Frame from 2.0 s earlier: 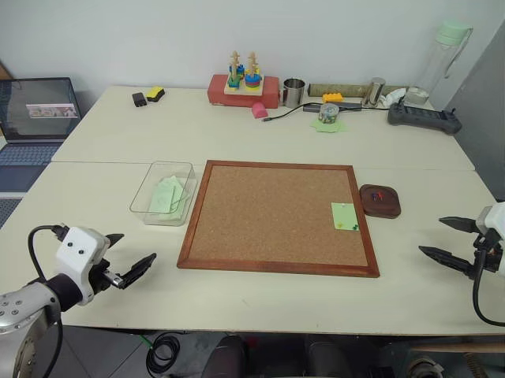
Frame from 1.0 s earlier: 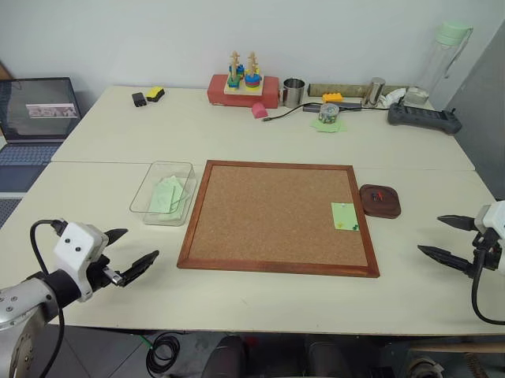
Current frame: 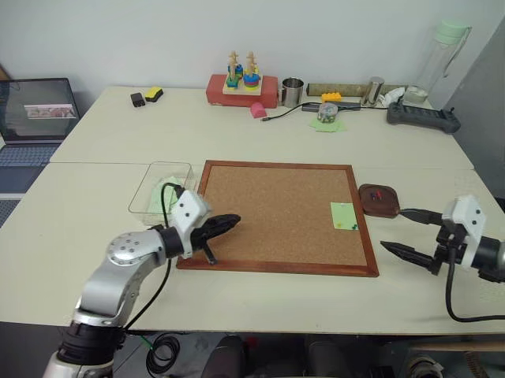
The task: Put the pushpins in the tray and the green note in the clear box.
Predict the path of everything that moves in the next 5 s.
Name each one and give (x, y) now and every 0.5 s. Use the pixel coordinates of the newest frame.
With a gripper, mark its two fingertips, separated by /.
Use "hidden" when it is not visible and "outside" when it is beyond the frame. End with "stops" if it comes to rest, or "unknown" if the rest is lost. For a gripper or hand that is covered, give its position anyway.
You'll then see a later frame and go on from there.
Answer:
clear pushpin: (342, 205) (342, 205) (346, 205) (344, 205) (344, 204) (343, 202) (343, 197) (348, 192) (353, 188) (382, 195) (382, 205)
left gripper: (239, 217)/(241, 219) (263, 215)/(264, 217) (266, 218)/(267, 220) stops
right gripper: (398, 211)/(380, 242) (368, 200)/(346, 228) (348, 187)/(332, 213) (347, 194)/(338, 207) (344, 197)/(340, 205) (342, 197)/(340, 202) (342, 194)/(341, 197) (348, 189)/(346, 192) (353, 184)/(352, 188) (386, 188)/(380, 195) (383, 200)/(373, 214)

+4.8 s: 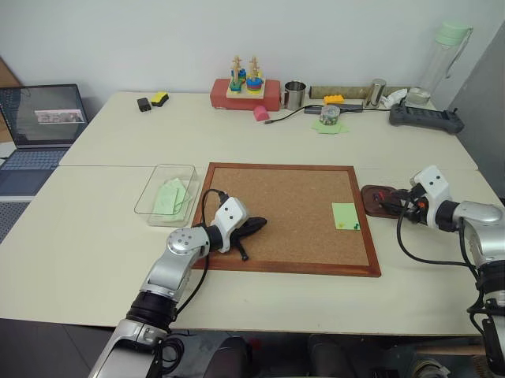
green paper note: (346, 216) (346, 216) (346, 217) (347, 217) (347, 217) (348, 217) (348, 217) (348, 217) (348, 217) (347, 217) (347, 203)
green pushpin: (357, 226) (357, 227) (357, 227) (358, 228) (364, 223) (373, 214) (382, 205) (383, 204) hidden hidden hidden
yellow pushpin: (341, 224) (341, 225) (342, 225) (342, 225) (343, 225) (343, 226) (343, 226) (343, 226) (343, 226) (342, 225) (342, 211)
right gripper: (390, 193)/(380, 204) (372, 210)/(363, 228) (361, 219)/(354, 235) (358, 224)/(354, 231) (363, 221)/(361, 224) (372, 212)/(370, 215) (382, 202)/(380, 205) (384, 188)/(376, 202) (342, 215)/(337, 232) (340, 224)/(339, 227) (341, 209)/(339, 212)

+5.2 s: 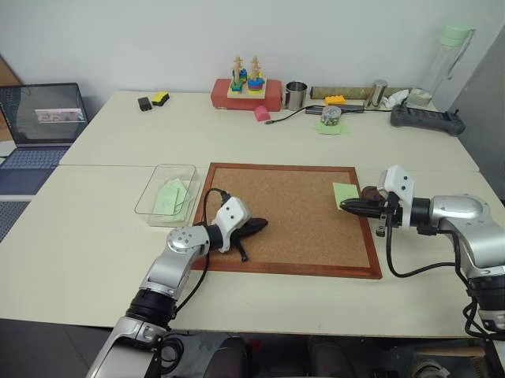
green paper note: (347, 197) (335, 187) (316, 186) (308, 190) (299, 194) (298, 198) (296, 199) (264, 188) (165, 170) (152, 192) (147, 199)
yellow pushpin: (342, 205) (331, 200) (314, 205) (306, 209) (304, 206) (370, 195) (387, 198) (388, 200) (389, 201) hidden hidden
left gripper: (267, 220)/(268, 223) (282, 204)/(294, 211) (300, 191)/(313, 195) (306, 187)/(309, 189) (300, 192)/(302, 194) (300, 197)/(302, 198) (297, 198)/(299, 200) (266, 186)/(269, 188) (166, 165)/(171, 168) (147, 169)/(165, 171) (147, 174)/(172, 191)
right gripper: (341, 203)/(339, 206) (330, 198)/(328, 202) (312, 202)/(311, 206) (304, 206)/(304, 211) (302, 203)/(301, 207) (369, 192)/(368, 196) (390, 189)/(381, 198) (376, 171)/(362, 192) (319, 160)/(316, 189) (314, 170)/(312, 200) (339, 172)/(335, 200)

